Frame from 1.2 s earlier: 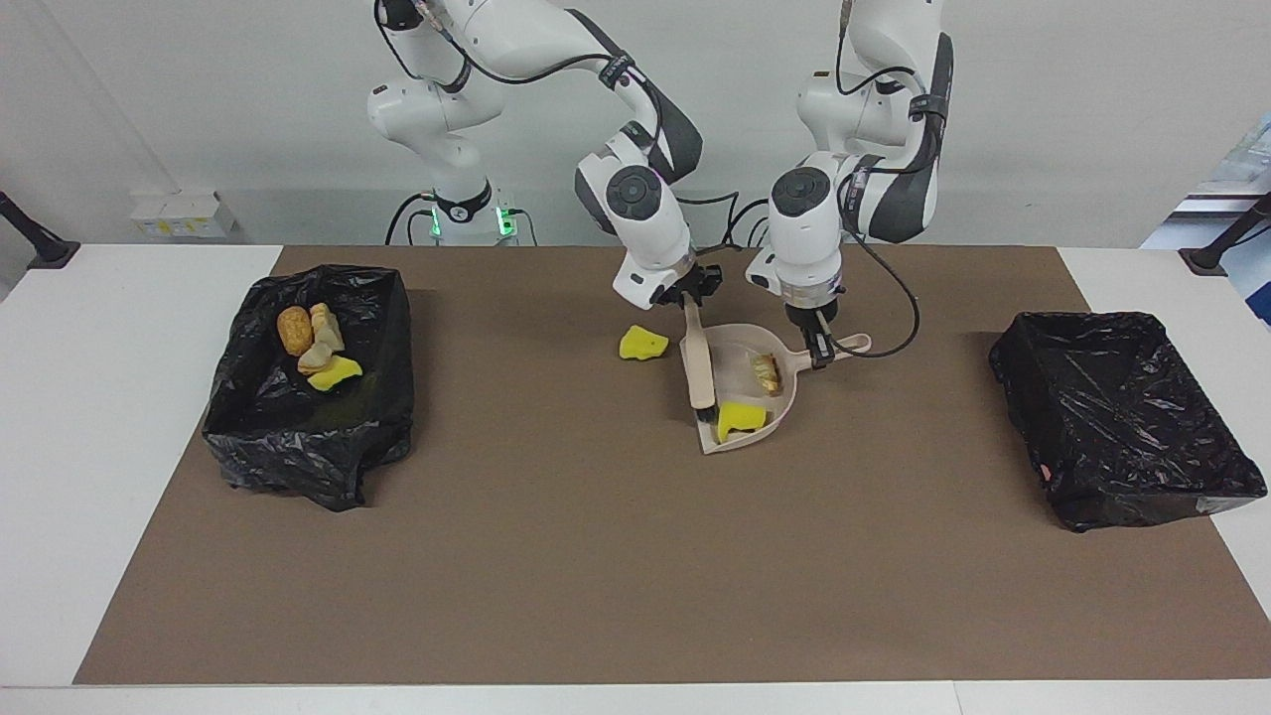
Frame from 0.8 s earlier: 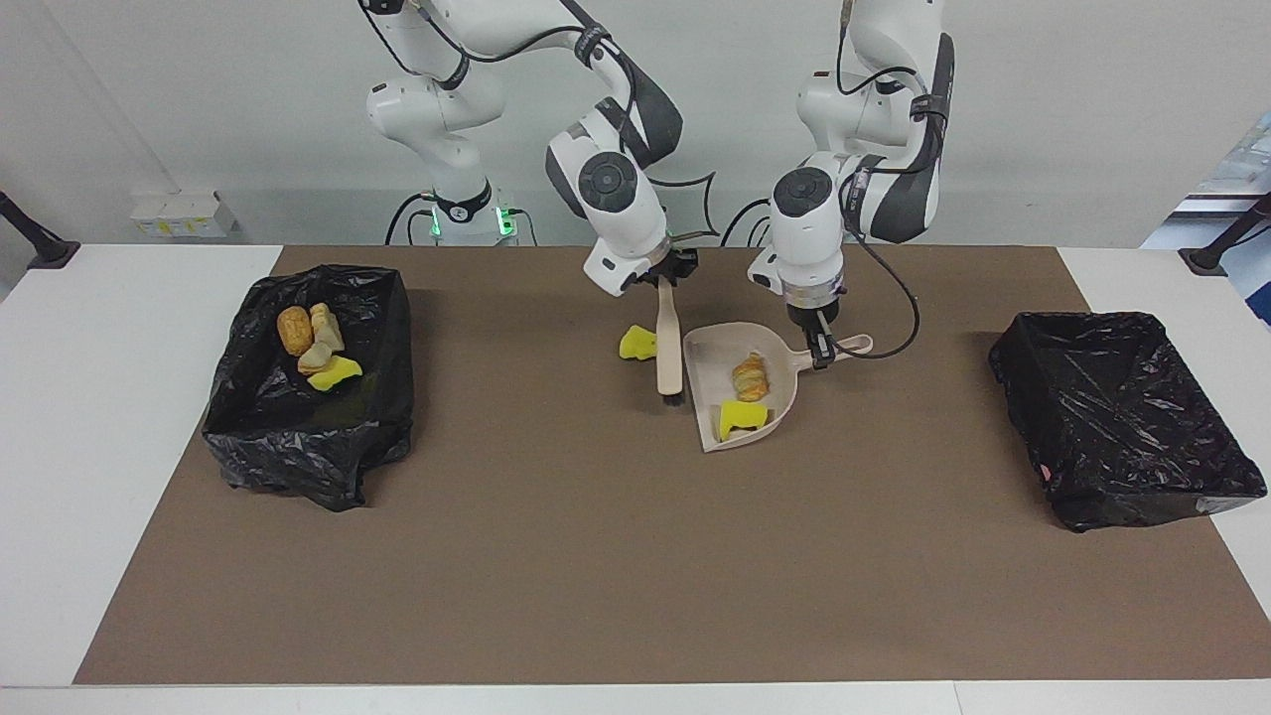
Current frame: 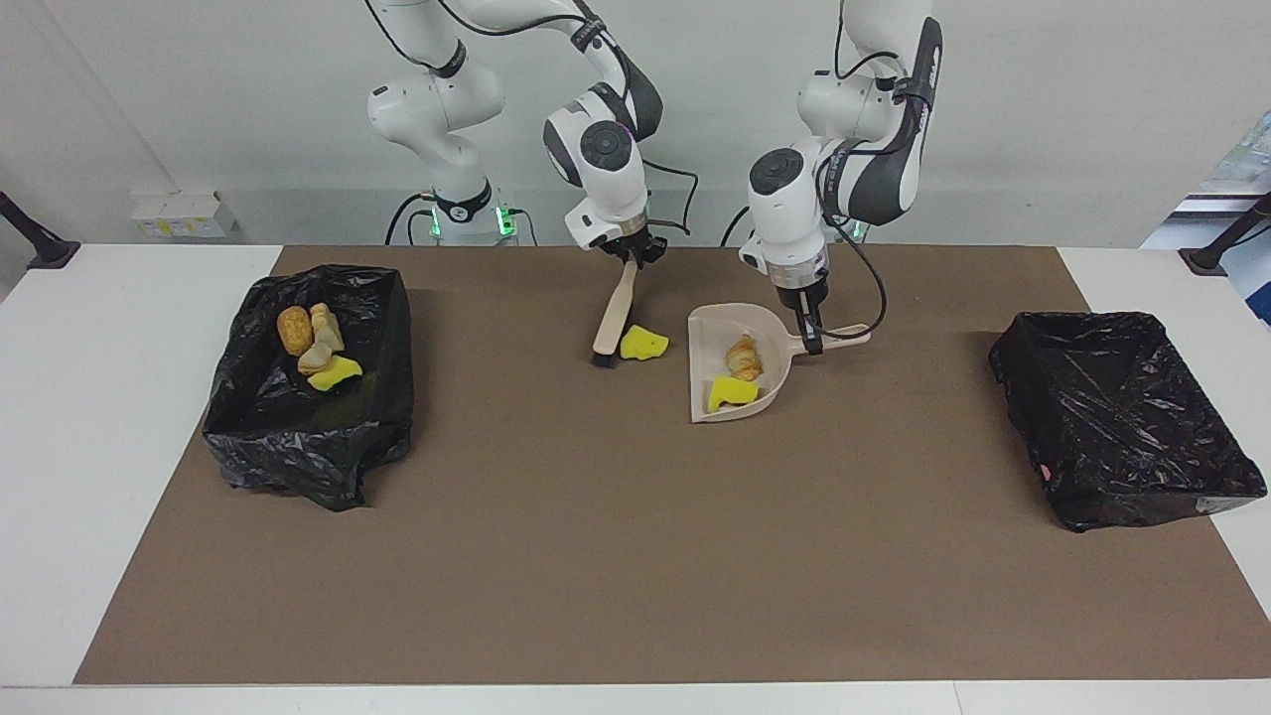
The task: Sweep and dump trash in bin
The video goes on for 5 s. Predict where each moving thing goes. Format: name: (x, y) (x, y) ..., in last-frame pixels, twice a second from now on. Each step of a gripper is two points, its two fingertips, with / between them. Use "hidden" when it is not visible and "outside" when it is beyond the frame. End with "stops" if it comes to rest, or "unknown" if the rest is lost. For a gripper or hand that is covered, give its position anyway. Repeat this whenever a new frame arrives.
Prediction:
beige hand brush: (618, 308) (661, 322) (696, 326) (695, 305) (704, 288) (707, 281) stops
beige dustpan: (749, 357) (770, 362) (799, 373) (916, 371) (1067, 356) (1193, 345) (1216, 356) (1222, 354) (1208, 339) (1104, 364) (928, 412)
small yellow sponge piece: (641, 344) (700, 355) (759, 367) (872, 364) (1023, 346) (1146, 337) (1158, 355) (1109, 373) (1088, 369) stops
notched yellow sponge piece: (733, 393) (754, 396) (786, 409) (908, 409) (1070, 392) (1205, 380) (1227, 395) (1190, 411) (1168, 412) stops
tan bread piece: (743, 357) (764, 362) (795, 373) (908, 373) (1063, 356) (1193, 343) (1210, 355) (1157, 382) (1116, 407) (1105, 429) (1110, 433)
robot's left gripper: (813, 339)/(816, 353) (824, 340)/(827, 353) (866, 356)/(870, 370) (991, 360)/(998, 375) (1174, 329)/(1185, 345) outside outside outside outside (1197, 299)/(1215, 315) (981, 335)/(1000, 347)
robot's right gripper: (630, 265)/(642, 267) (692, 288)/(705, 288) (700, 280)/(713, 279) (685, 266)/(698, 265) (695, 244)/(707, 243) (691, 247)/(715, 246) (678, 234)/(727, 234) (613, 262)/(668, 256) (517, 298)/(578, 285) (364, 324)/(436, 313) (296, 310)/(370, 307)

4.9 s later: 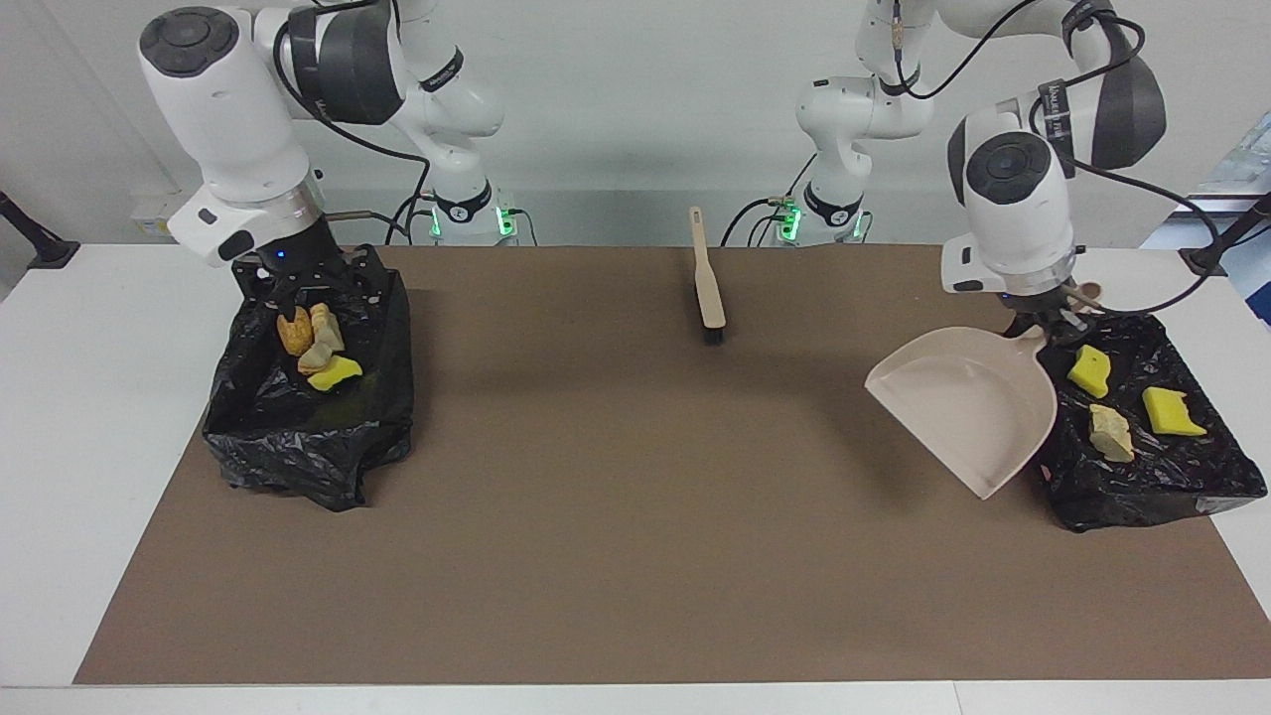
beige dustpan: (971, 401) (819, 438) (774, 466) (765, 474) (768, 475) (760, 482) stops
robot's left gripper: (1043, 326)/(1062, 339) (843, 362)/(862, 370) (768, 388)/(789, 391) (752, 392)/(772, 394) (749, 399)/(769, 399) (743, 406)/(762, 406) (736, 404)/(764, 404) (759, 387)/(818, 386) (887, 316)/(957, 318) (968, 258)/(1041, 262) (970, 255)/(1044, 261)
robot's right gripper: (296, 317)/(371, 313) (304, 304)/(379, 301) (301, 304)/(376, 301) (289, 303)/(364, 303) (275, 274)/(349, 274) stops

